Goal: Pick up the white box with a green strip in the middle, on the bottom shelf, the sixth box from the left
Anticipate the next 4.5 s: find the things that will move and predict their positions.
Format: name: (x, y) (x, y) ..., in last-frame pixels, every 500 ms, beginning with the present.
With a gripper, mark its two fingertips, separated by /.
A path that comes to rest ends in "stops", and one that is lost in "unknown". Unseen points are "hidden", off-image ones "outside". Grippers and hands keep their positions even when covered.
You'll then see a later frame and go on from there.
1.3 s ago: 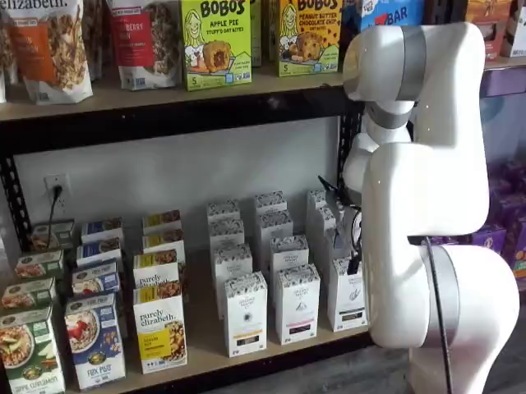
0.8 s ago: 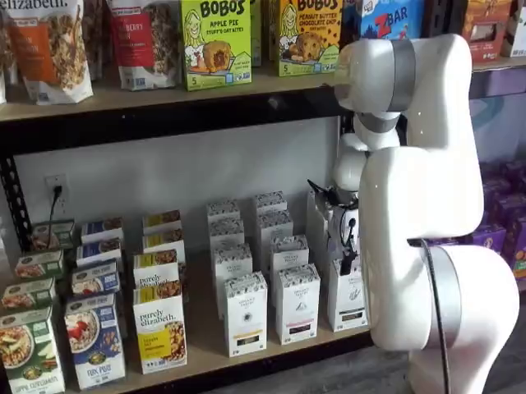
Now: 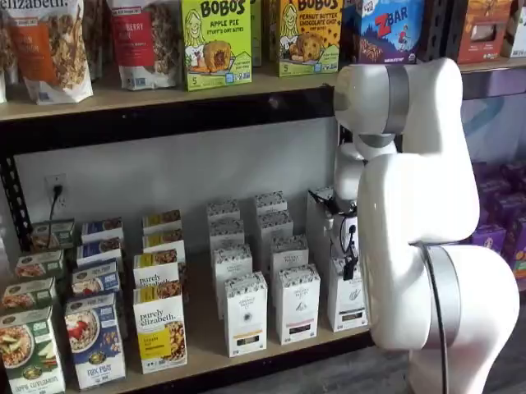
robot gripper: (348, 280)/(339, 260) (349, 286)/(340, 267) (349, 291)/(340, 271) (349, 293)/(341, 274) (349, 291)/(343, 278) (348, 290)/(343, 279) (348, 292)/(343, 281) (349, 295)/(344, 284) (353, 289)/(347, 278) (352, 273)/(346, 262)

